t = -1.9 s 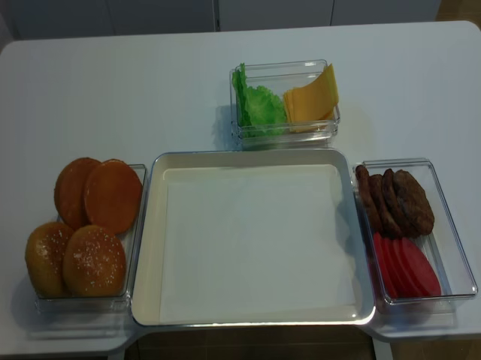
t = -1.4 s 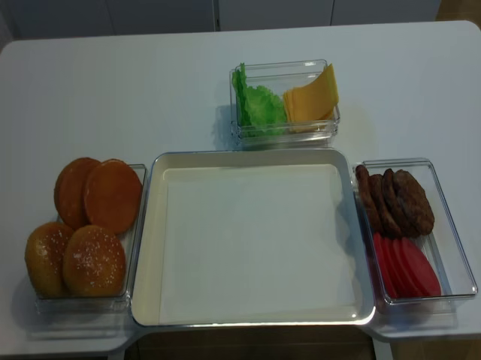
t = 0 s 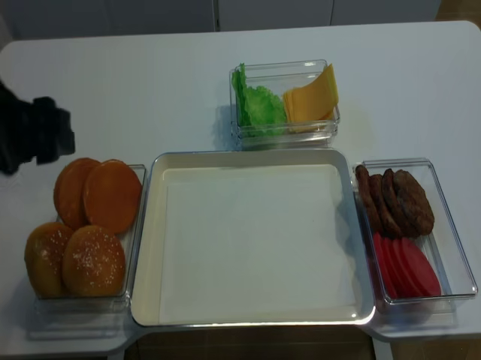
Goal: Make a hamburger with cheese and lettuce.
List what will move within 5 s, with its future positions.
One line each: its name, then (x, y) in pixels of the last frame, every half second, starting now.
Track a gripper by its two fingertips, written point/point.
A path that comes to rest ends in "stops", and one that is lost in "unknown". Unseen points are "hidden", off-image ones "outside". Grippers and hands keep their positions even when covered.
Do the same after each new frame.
bottom burger bun: (79, 193) (79, 193) (79, 193) (79, 193) (79, 193) (79, 193) (77, 192) (80, 189) (73, 162) (68, 97) (123, 108)
black robot gripper: (72, 147)/(53, 157) (57, 160)/(39, 157) (60, 162)/(43, 158) (73, 171)/(54, 168) (78, 179)/(58, 176) (80, 181)/(60, 178) (78, 178)/(65, 180) (80, 176)/(68, 179) (68, 148)/(56, 151) (59, 84)/(48, 89) (122, 99)/(110, 105)

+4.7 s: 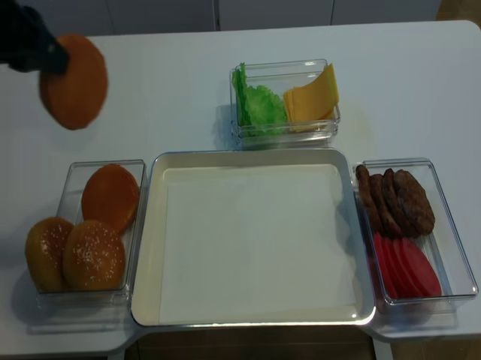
bottom burger bun: (74, 81) (161, 131) (223, 200) hidden hidden hidden hidden hidden hidden (250, 240) (250, 240)
black robot gripper: (64, 68)/(53, 74) (166, 124)/(154, 130) (230, 197)/(219, 201) (253, 211)/(245, 217) (252, 210)/(244, 217) (254, 215)/(246, 222) (255, 220)/(248, 227) (257, 226)/(249, 233) (258, 228)/(256, 242) (262, 231)/(269, 255) (263, 223)/(275, 251)

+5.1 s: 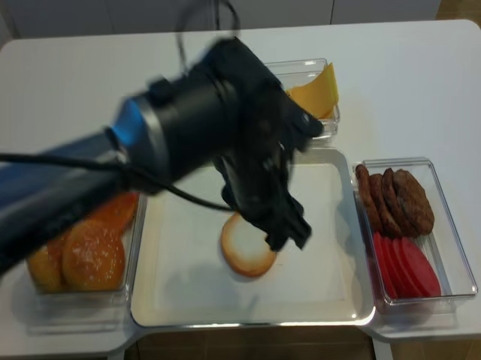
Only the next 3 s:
black robot gripper: (262, 218)/(275, 247) (205, 158)/(187, 154) (99, 148)/(78, 146) (57, 239)/(43, 247) (16, 329)/(8, 349) outside outside

